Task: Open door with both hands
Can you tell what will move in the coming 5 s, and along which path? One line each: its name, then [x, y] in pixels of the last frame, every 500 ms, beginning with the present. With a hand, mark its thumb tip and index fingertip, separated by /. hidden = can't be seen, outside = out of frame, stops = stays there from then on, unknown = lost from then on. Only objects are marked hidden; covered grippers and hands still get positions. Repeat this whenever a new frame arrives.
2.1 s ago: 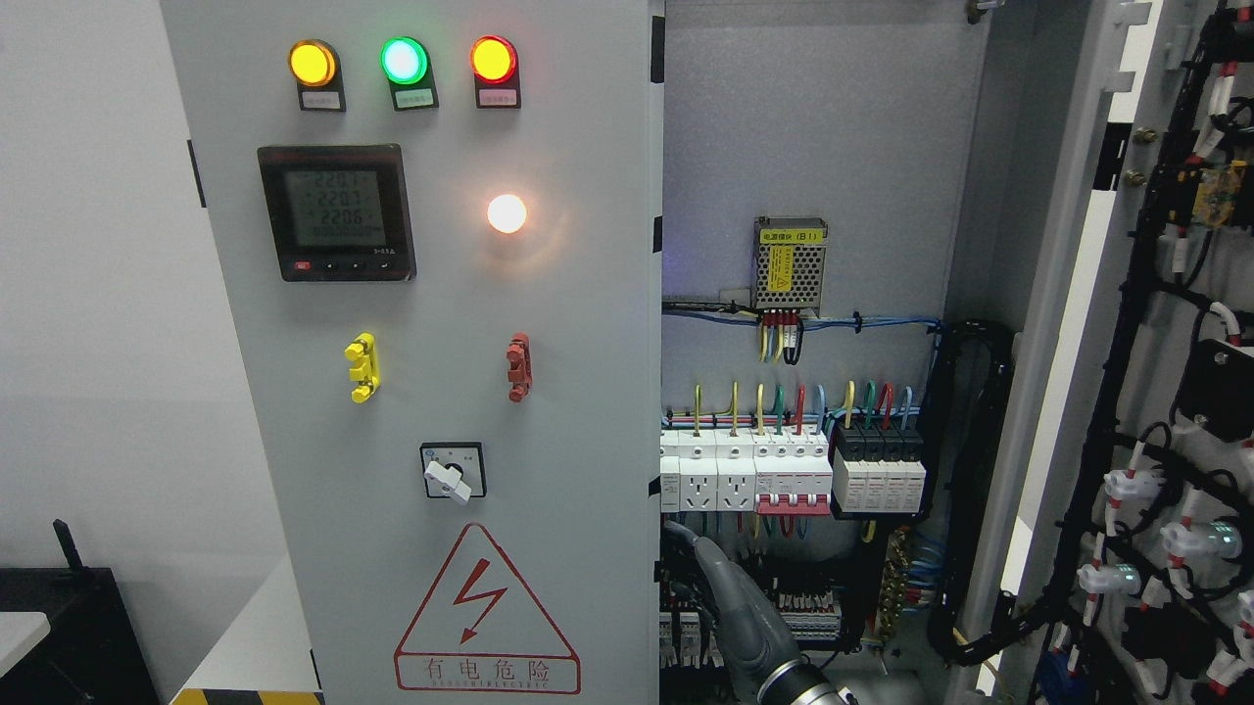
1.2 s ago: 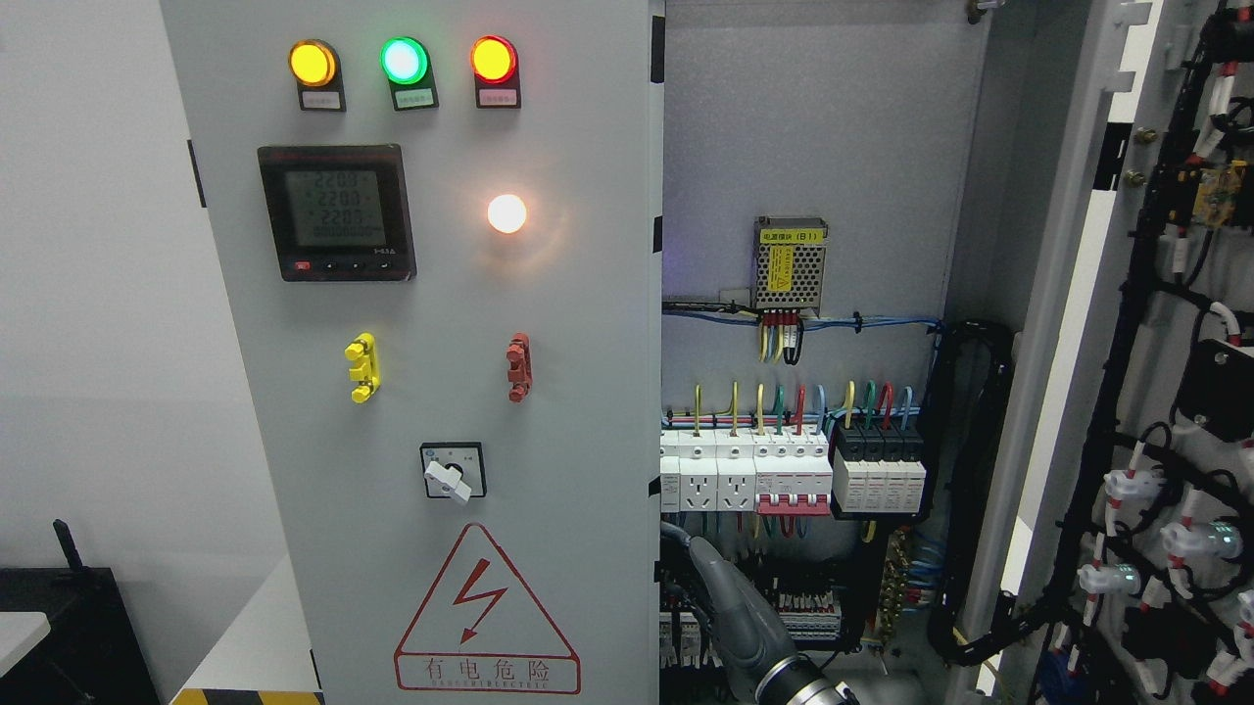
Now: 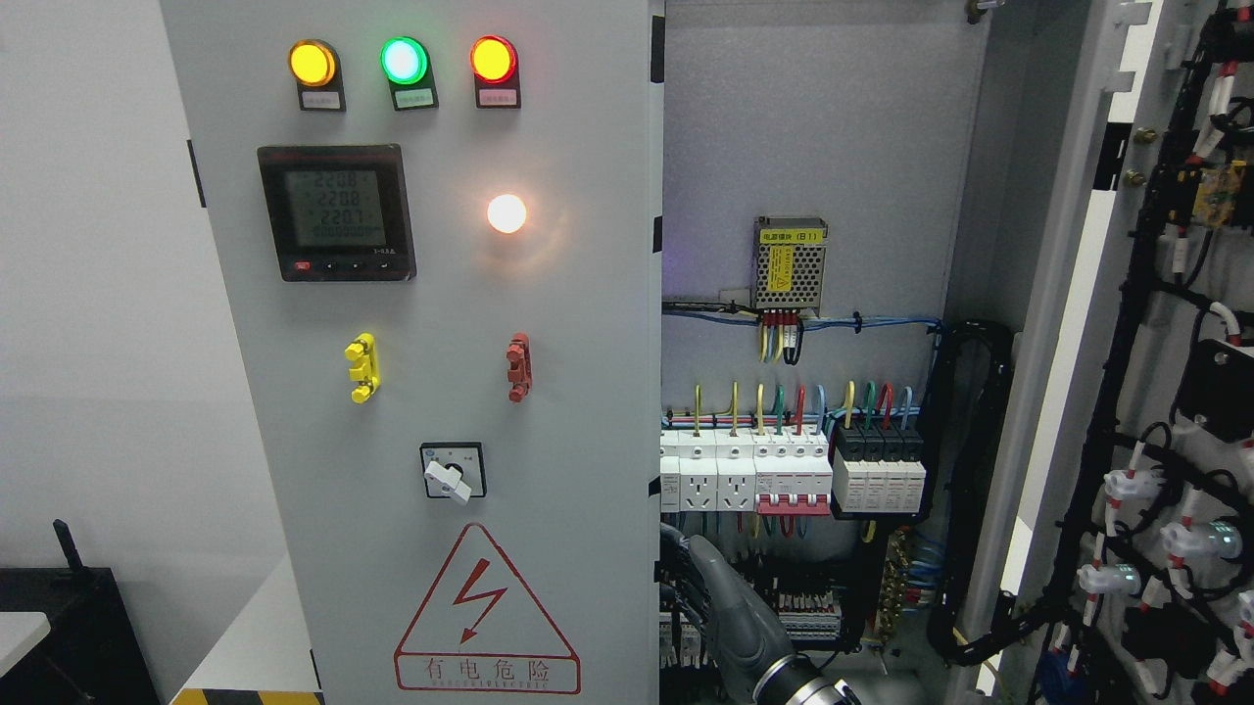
right robot hand: [692, 539]/[641, 525] [688, 535]/[639, 525] [687, 534]/[638, 525] [685, 533]/[637, 526] [681, 537]/[636, 531] [678, 538]/[635, 535] [680, 537]/[635, 535] [678, 538]/[635, 536] [669, 546]/[630, 548] [662, 552]/[625, 558] [657, 562]/[622, 570]

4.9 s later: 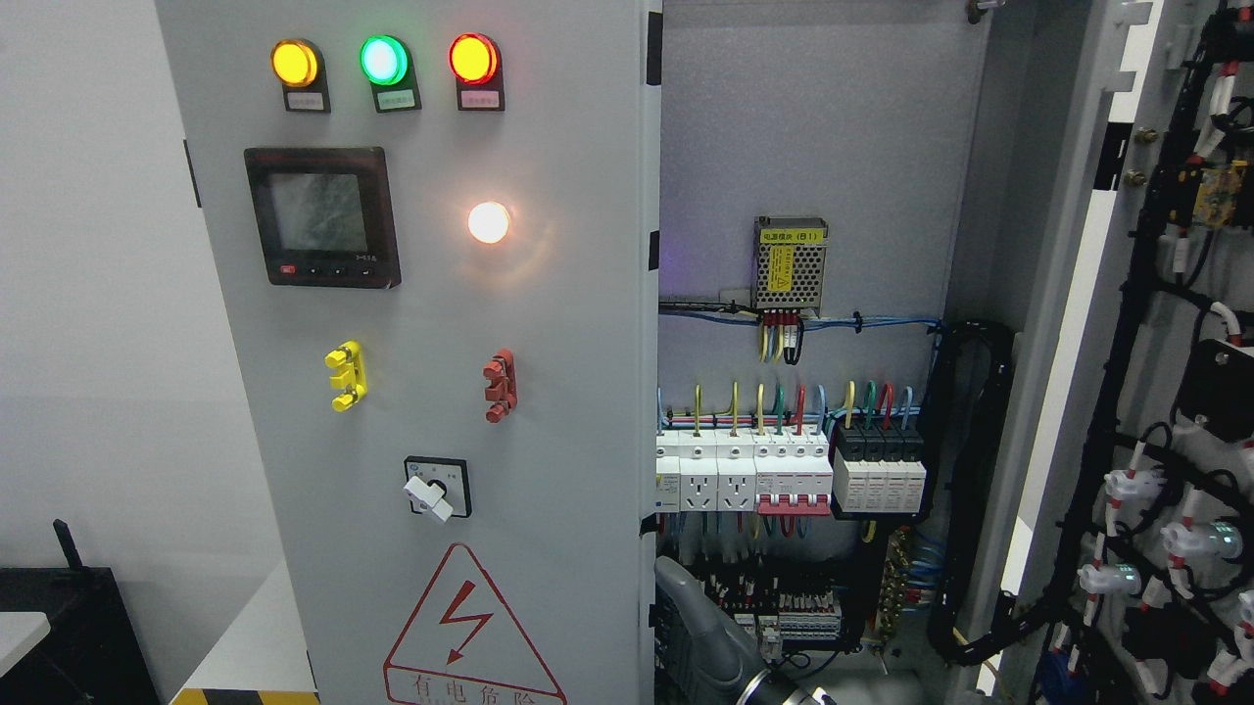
grey cabinet door with indicator lamps and meter: [431, 341] [427, 342] [424, 343] [418, 343] [409, 343] [397, 343] [383, 343] [369, 343] [350, 343] [325, 343] [297, 343]
right robot hand: [658, 560]/[623, 568] [653, 570]/[618, 579] [647, 581]/[612, 593] [637, 596]/[604, 612] [628, 610]/[593, 631] [613, 630]/[578, 655] [594, 665]/[558, 687] [586, 687]/[547, 703] outside outside outside

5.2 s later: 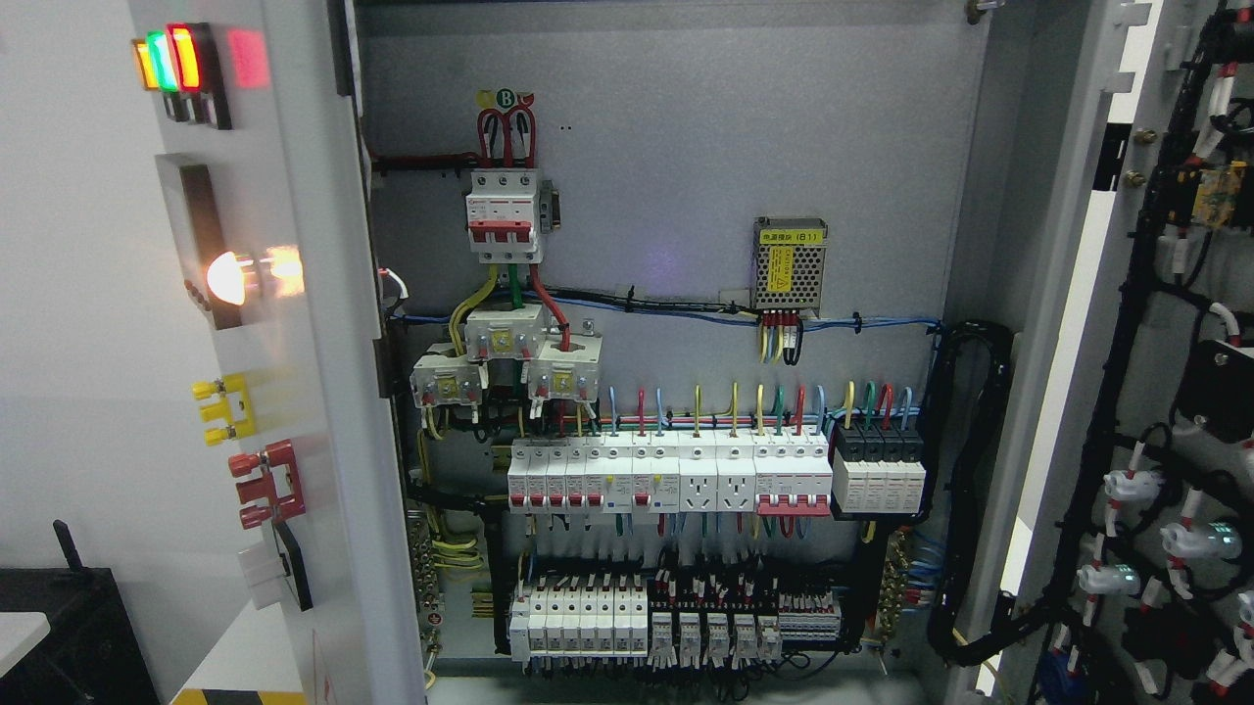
grey cabinet door with indicator lamps and meter: [286, 343] [265, 345] [245, 347] [216, 349] [180, 352] [143, 352] [133, 358] stops

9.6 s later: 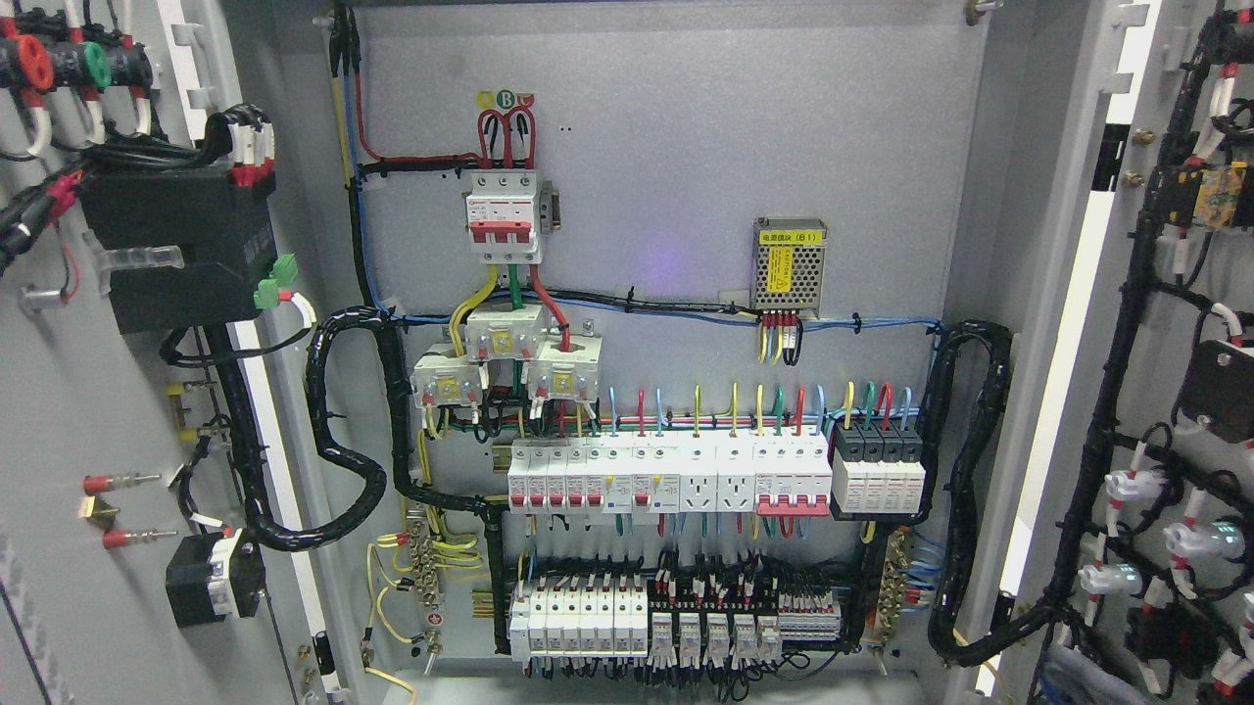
grey cabinet door with indicator lamps and meter: [129, 360] [128, 362] [123, 366] [120, 370] [117, 373] [115, 375] stops

